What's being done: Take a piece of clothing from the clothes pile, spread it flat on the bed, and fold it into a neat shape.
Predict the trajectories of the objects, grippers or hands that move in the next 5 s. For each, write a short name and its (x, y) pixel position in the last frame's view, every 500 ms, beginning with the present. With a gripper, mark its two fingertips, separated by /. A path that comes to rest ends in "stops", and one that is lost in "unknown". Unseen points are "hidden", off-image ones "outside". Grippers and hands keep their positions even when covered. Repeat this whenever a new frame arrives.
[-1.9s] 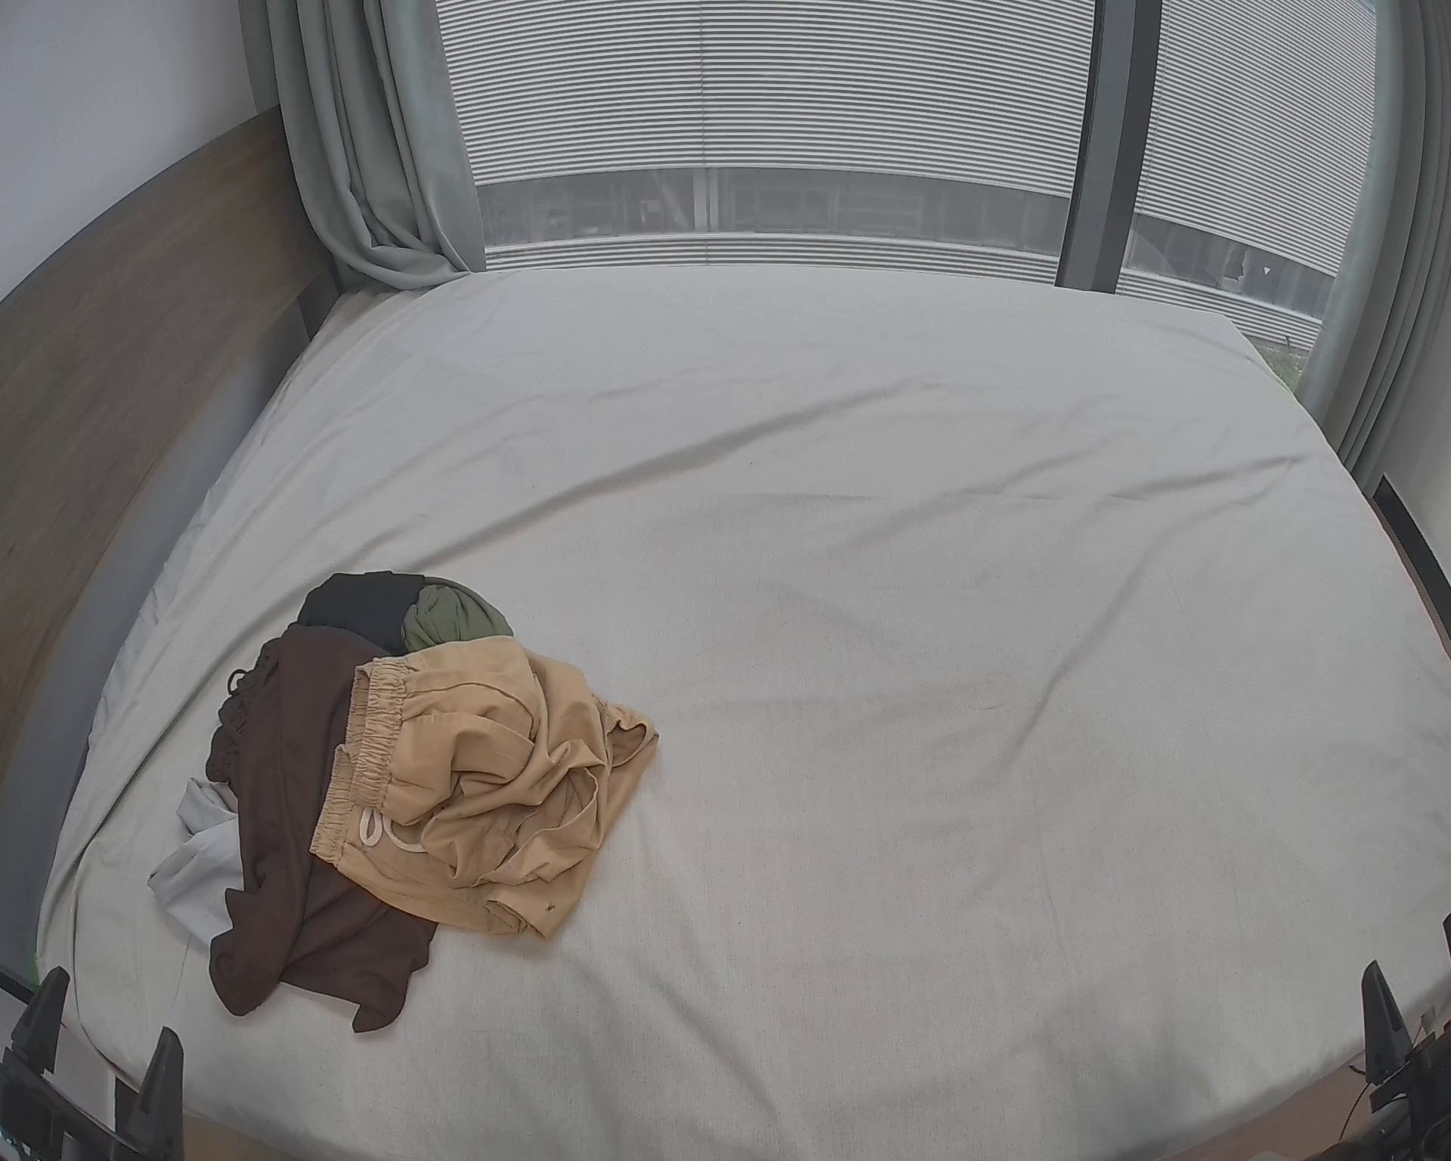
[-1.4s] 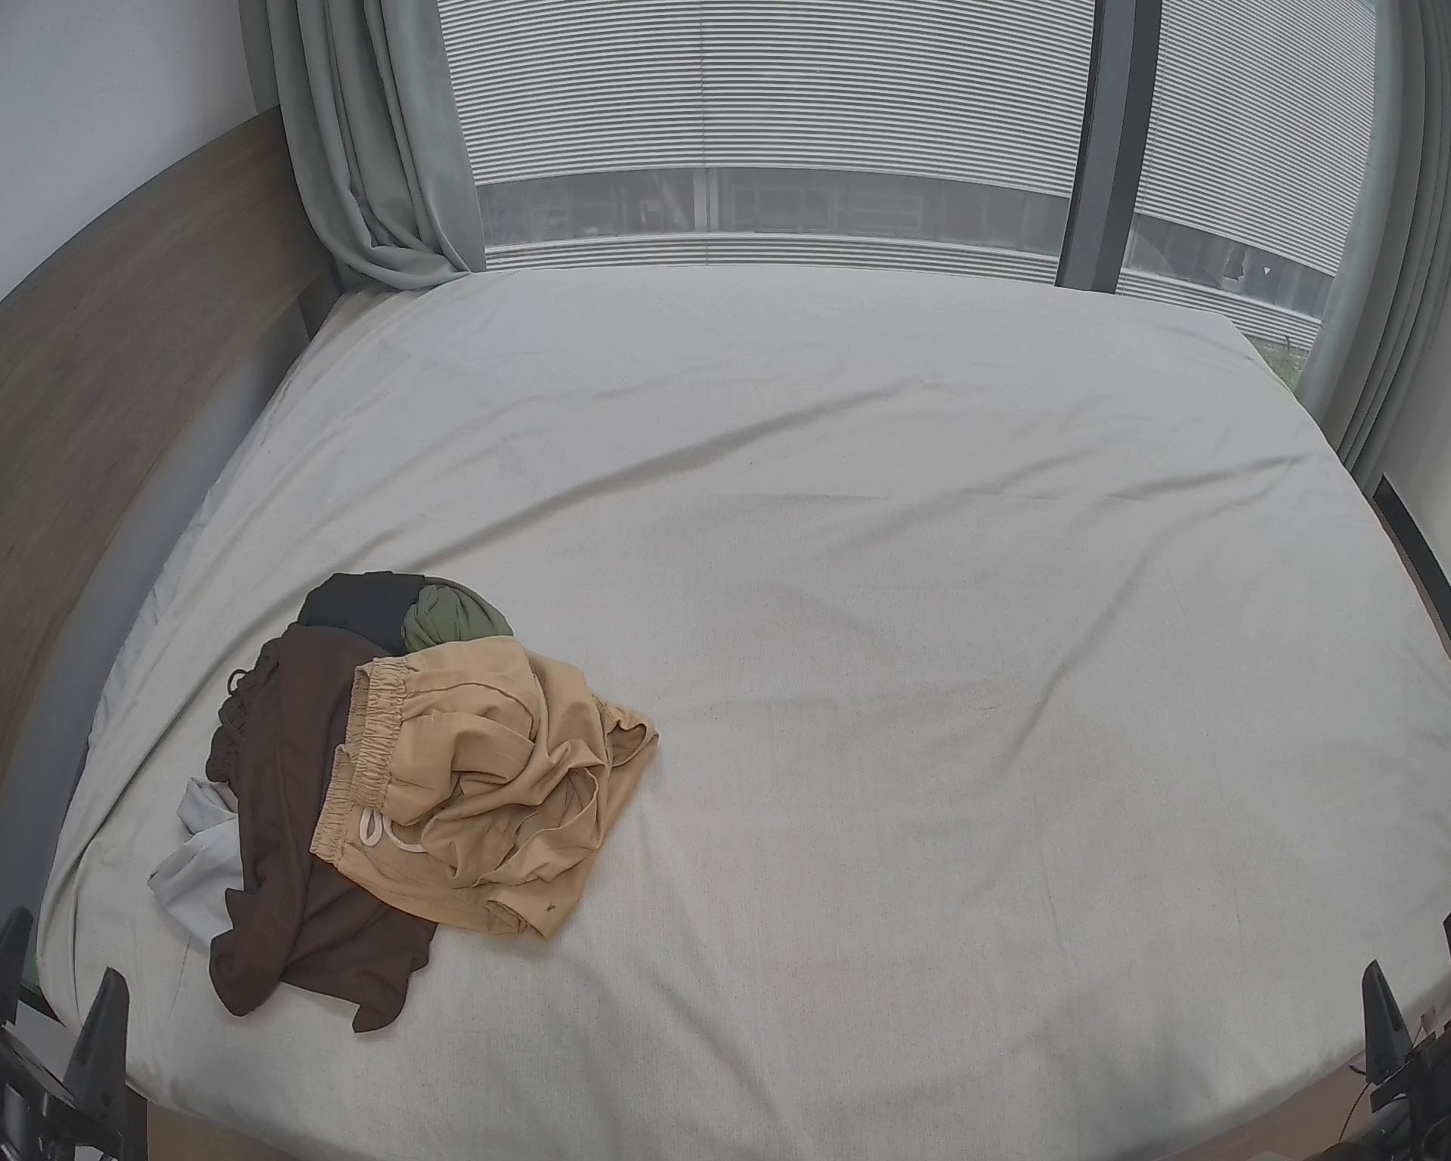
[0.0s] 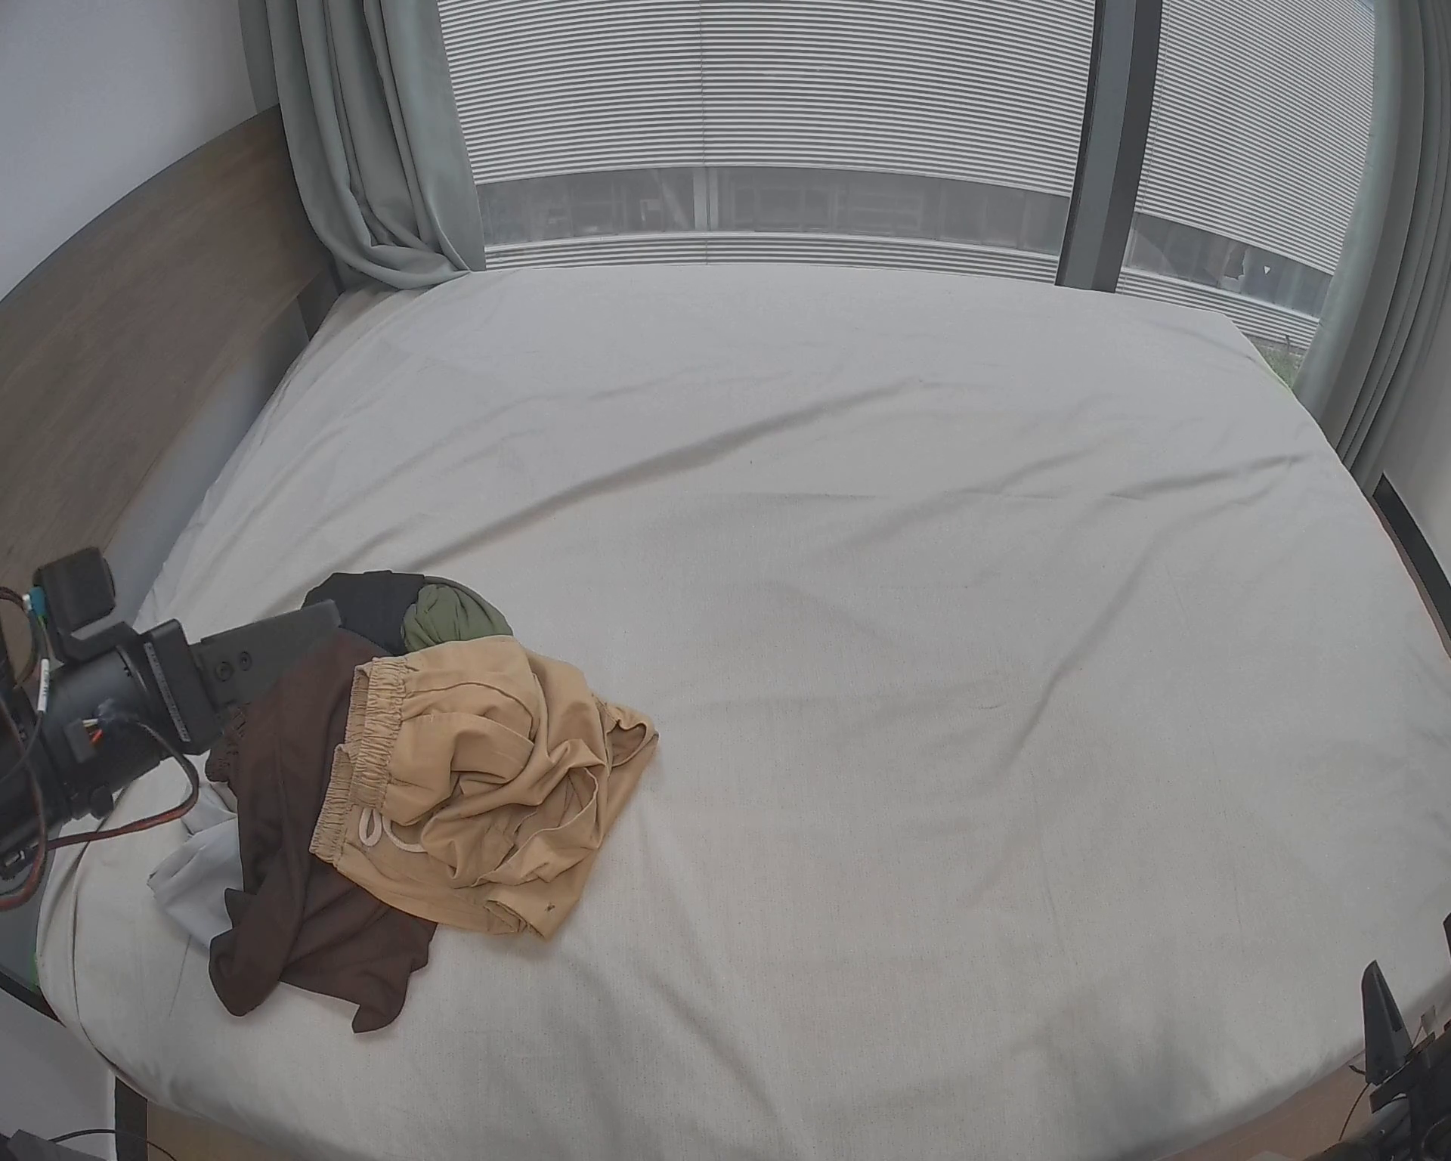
tan drawstring shorts: (481, 785) (481, 785) (481, 785) (481, 785) (481, 785) (481, 785) (481, 784) (481, 780) (481, 773) (485, 758) (523, 748)
robot's left gripper: (244, 631)/(325, 608) (285, 685)/(361, 656) (313, 702)/(382, 664) (329, 717)/(394, 676) (362, 713)/(423, 674) (413, 714)/(472, 675) (430, 711)/(489, 678) (460, 703)/(463, 702) (452, 622)/(454, 618) (435, 583)/(437, 578) (509, 491)/(509, 484)

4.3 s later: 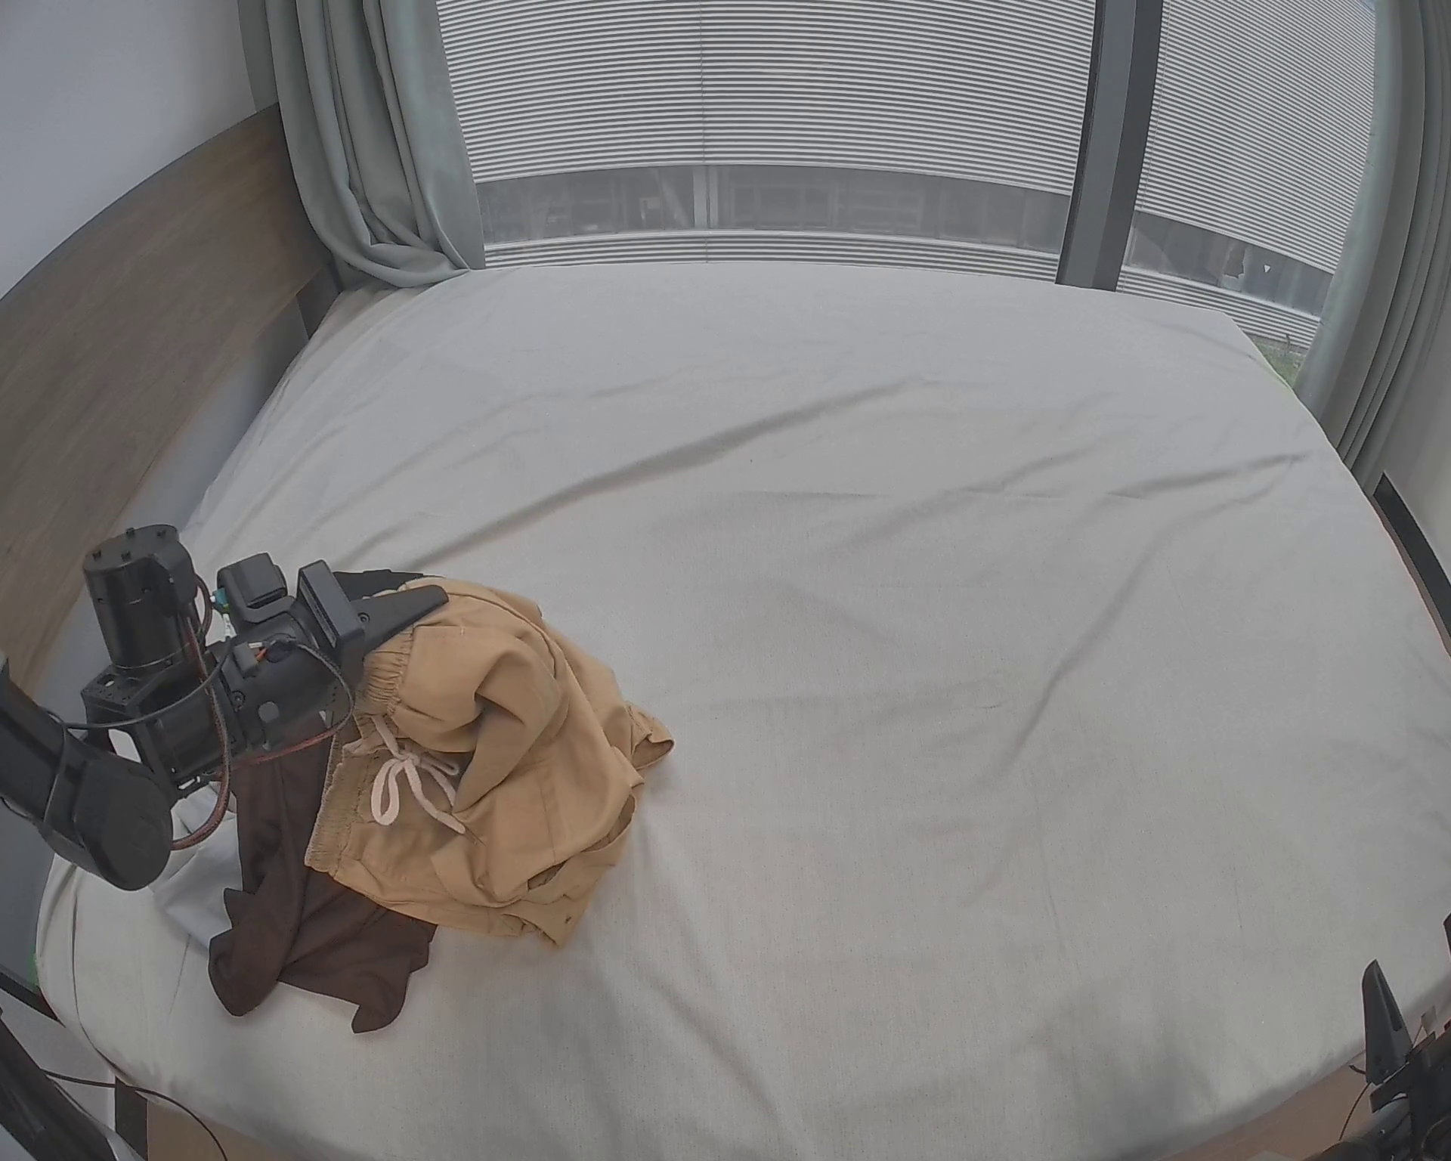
tan drawstring shorts: (483, 766) (487, 746) (577, 751) (667, 757) (757, 762) (862, 736) (948, 746) (1029, 703) (998, 693) (938, 695) (880, 723)
robot's left gripper: (440, 599)/(441, 595) (450, 535)/(451, 528) (582, 448)/(582, 439) (659, 442)/(660, 434) (795, 449)/(796, 439) (923, 399)/(925, 389) (1060, 379)/(1062, 368) (1160, 282)/(1161, 270) (1136, 203)/(1134, 192) (928, 386)/(929, 376) (719, 430)/(721, 421)

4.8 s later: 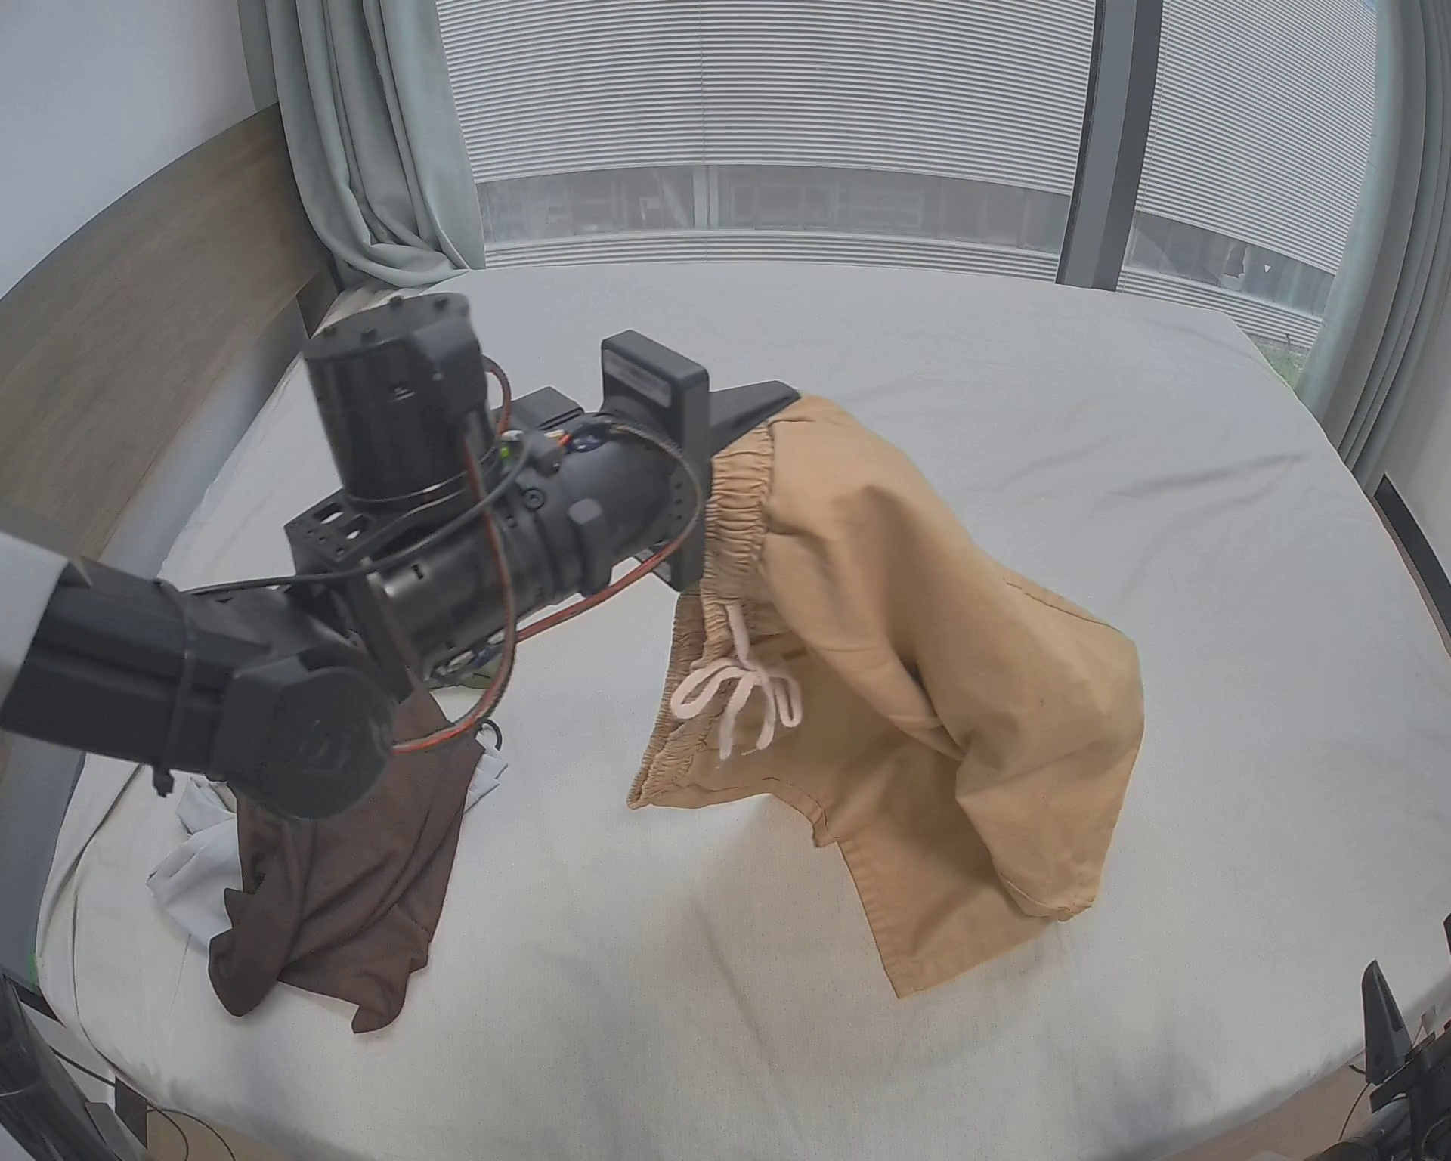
tan drawstring shorts: (902, 696) (847, 764) (791, 832) (789, 840) (787, 845) (788, 842) (786, 836) stops
robot's left gripper: (789, 401)/(790, 391) (652, 537)/(655, 530) (567, 737)/(571, 735) (537, 804)/(541, 804) (540, 794)/(545, 795) (543, 773)/(547, 773) (543, 749)/(547, 750) (540, 730)/(544, 730) stops
robot's right gripper: (1378, 958)/outside (1378, 958)/outside (1377, 958)/outside (1377, 958)/outside (1404, 934)/outside outside (1304, 595)/(1345, 588) (1133, 644)/(1196, 650) (1078, 766)/(1147, 772) (1042, 832)/(1112, 835) (1006, 885)/(1076, 888)

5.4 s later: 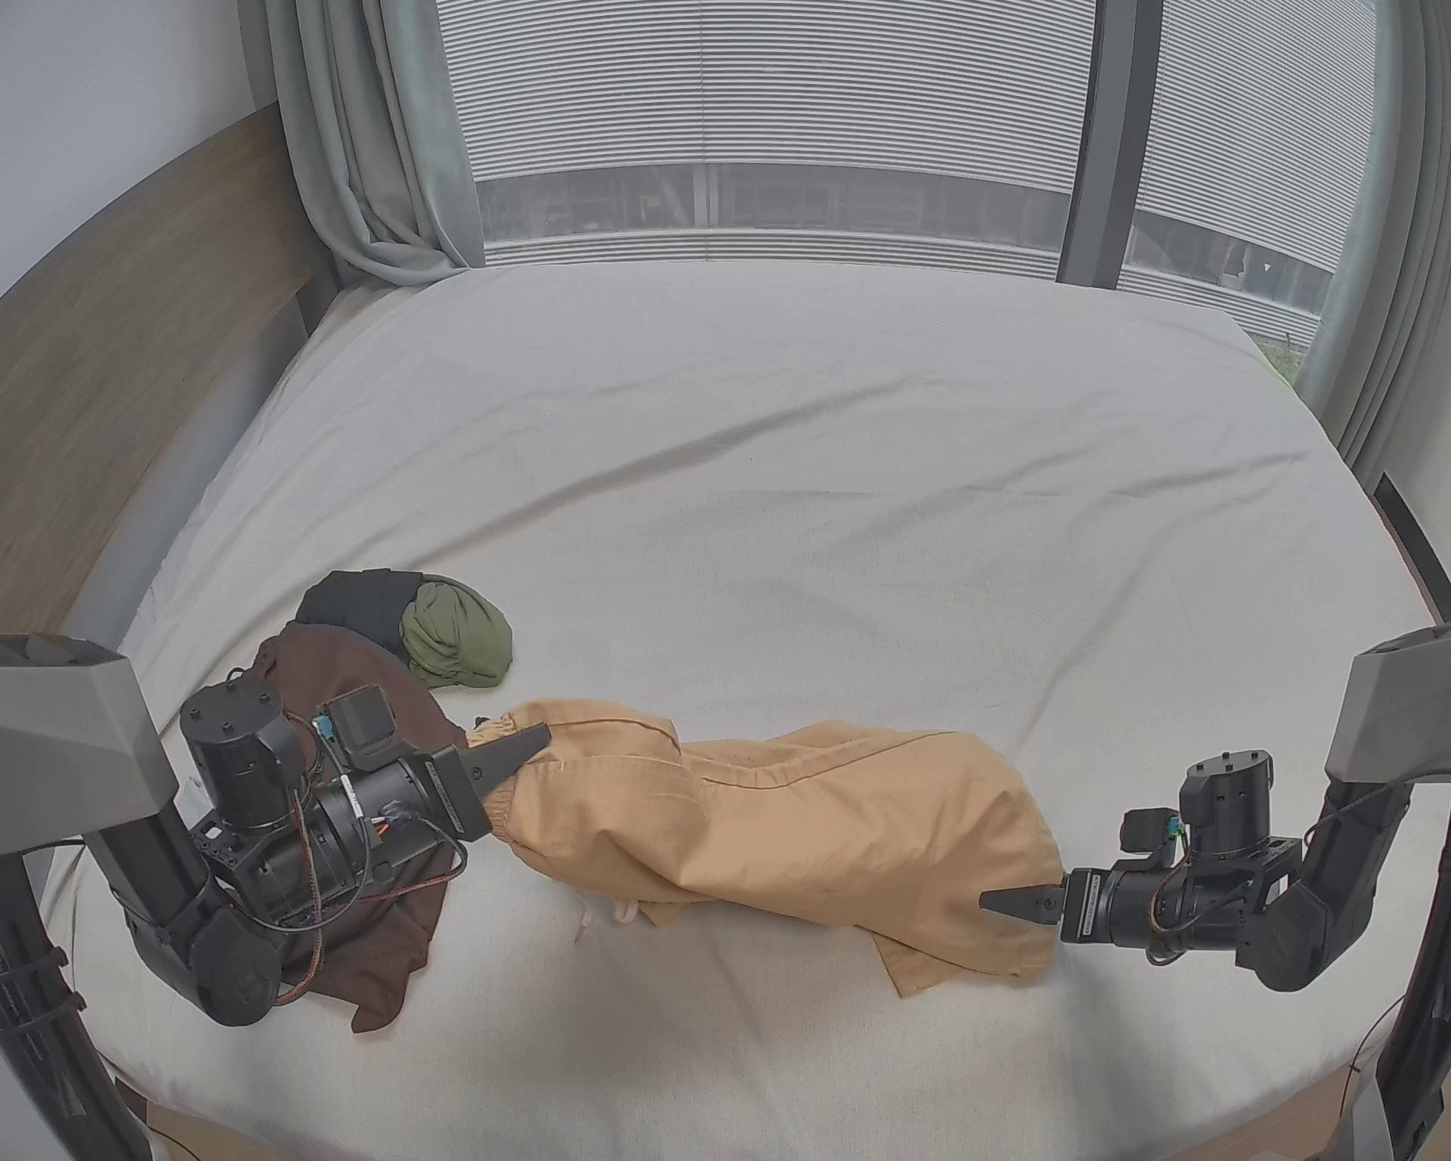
robot's left gripper: (540, 730)/(544, 730) (540, 729)/(544, 729) (540, 727)/(544, 727) (510, 701)/(514, 700) (506, 694)/(510, 693) stops
robot's right gripper: (985, 894)/(1054, 899) (975, 877)/(1041, 884) (980, 885)/(1028, 888) (989, 949)/(992, 949) (987, 1010)/(990, 1009) (962, 909)/(1024, 909) (977, 821)/(1032, 835) (970, 784)/(1019, 811) (950, 767)/(994, 802) (953, 767)/(981, 791) (990, 740)/(992, 742)

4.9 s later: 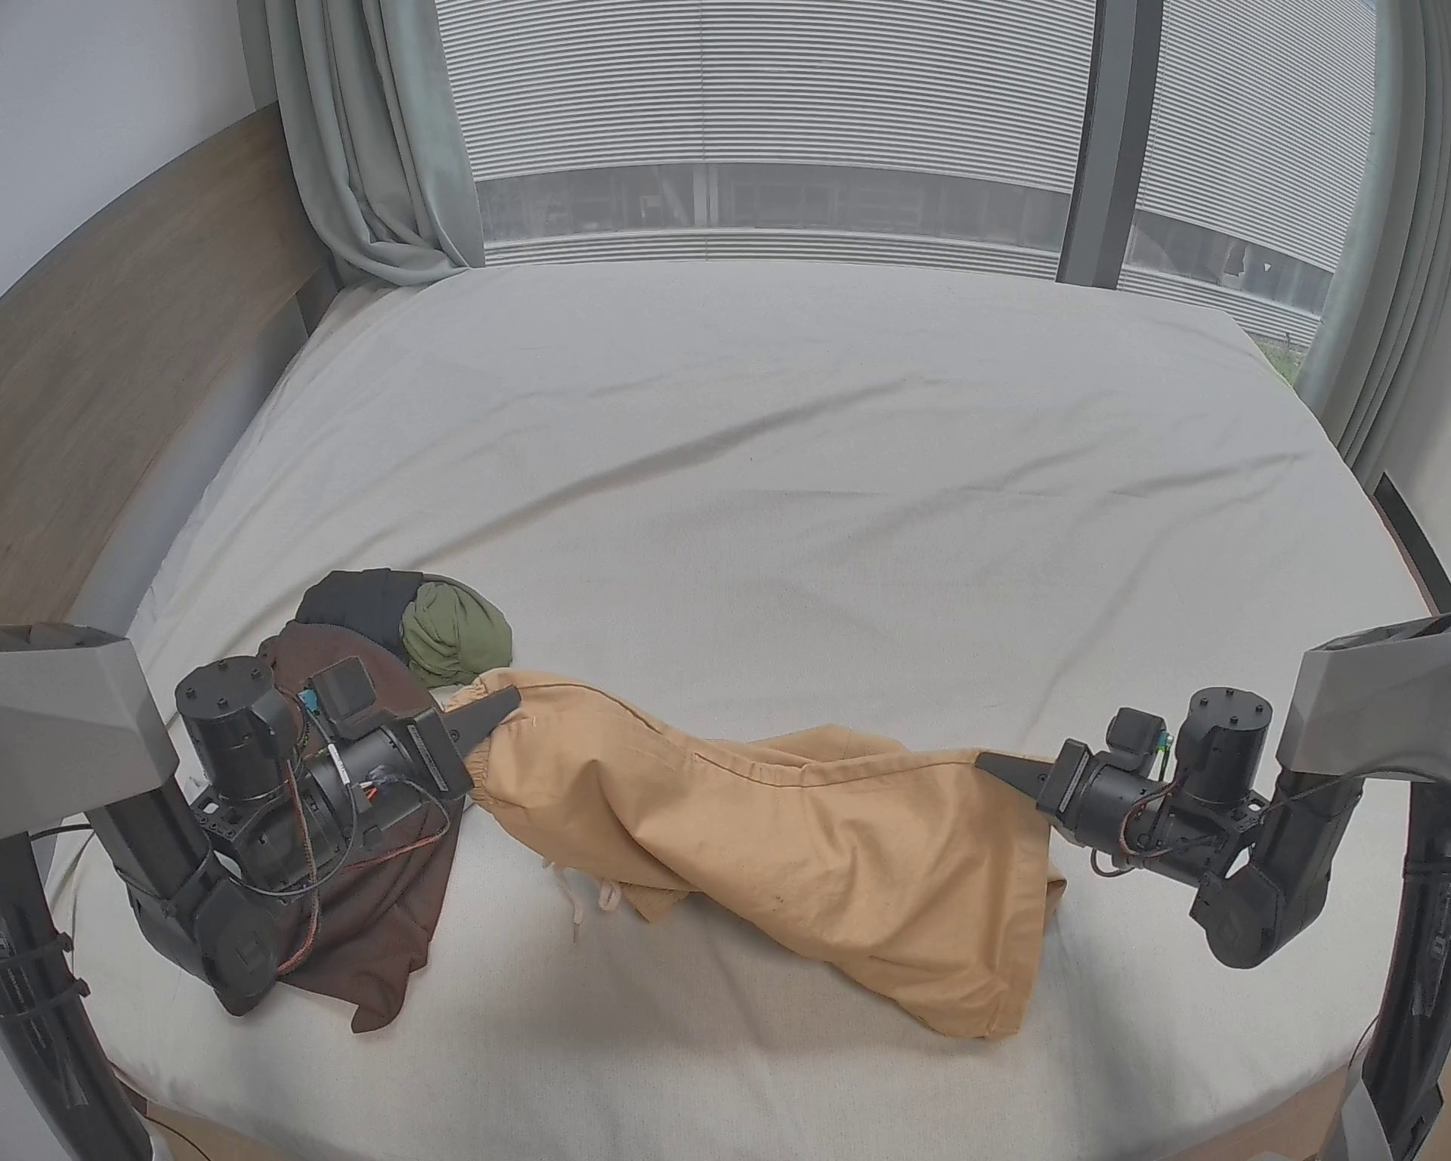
tan drawstring shorts: (780, 832) (791, 789) (794, 744) (803, 722) (819, 710) (832, 710) (829, 707) (817, 694) (812, 695) (806, 695) (792, 701)
robot's left gripper: (509, 693)/(513, 692) (493, 628)/(497, 627) (466, 568)/(469, 567) (460, 578)/(463, 576) (460, 580)/(463, 578) (469, 594)/(473, 592) (468, 584)/(472, 582) (485, 541)/(488, 538) (514, 524)/(517, 522) (526, 526)/(529, 523) (514, 523)/(516, 520)
robot's right gripper: (983, 755)/(984, 757) (1017, 688)/(1018, 690) (1052, 630)/(1053, 632) (1093, 570)/(1093, 572) (1129, 535)/(1130, 537) (1149, 524)/(1149, 526) (1145, 520)/(1146, 522) (1111, 501)/(1112, 503) (1077, 505)/(1078, 507) (1049, 505)/(1051, 507) (1030, 500)/(1031, 502)

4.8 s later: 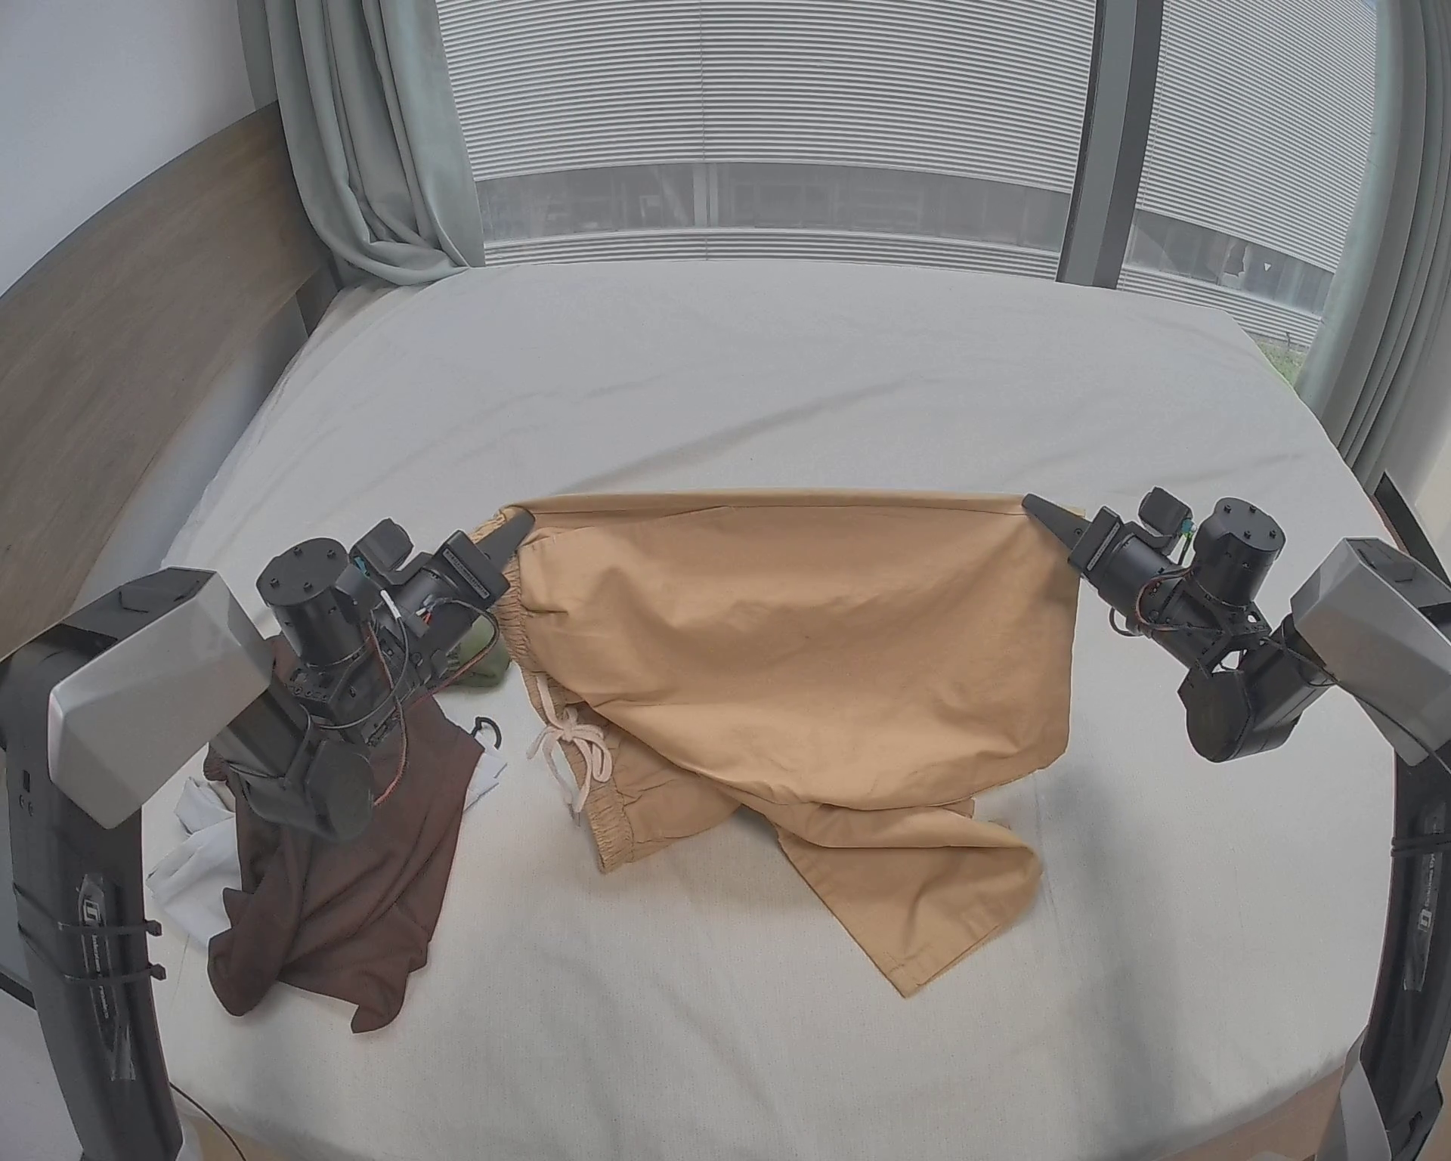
tan drawstring shorts: (800, 694) (780, 712) (776, 737) (775, 746) (775, 748) (775, 748) (775, 748) (775, 748) (775, 748) (775, 748) (763, 756)
robot's left gripper: (517, 518)/(520, 516) (507, 533)/(530, 510) (487, 584)/(534, 527) (442, 632)/(497, 576) (459, 720)/(515, 688) (521, 815)/(587, 803) (550, 836)/(623, 830) (570, 816)/(642, 814) (597, 820)/(669, 820) (616, 826)/(657, 826) (627, 824)/(633, 824)
robot's right gripper: (1036, 498)/(1037, 500) (1013, 487)/(1037, 511) (1008, 551)/(1048, 579) (1023, 648)/(1066, 671) (1024, 684)/(1072, 701) (1028, 678)/(1075, 694) stops

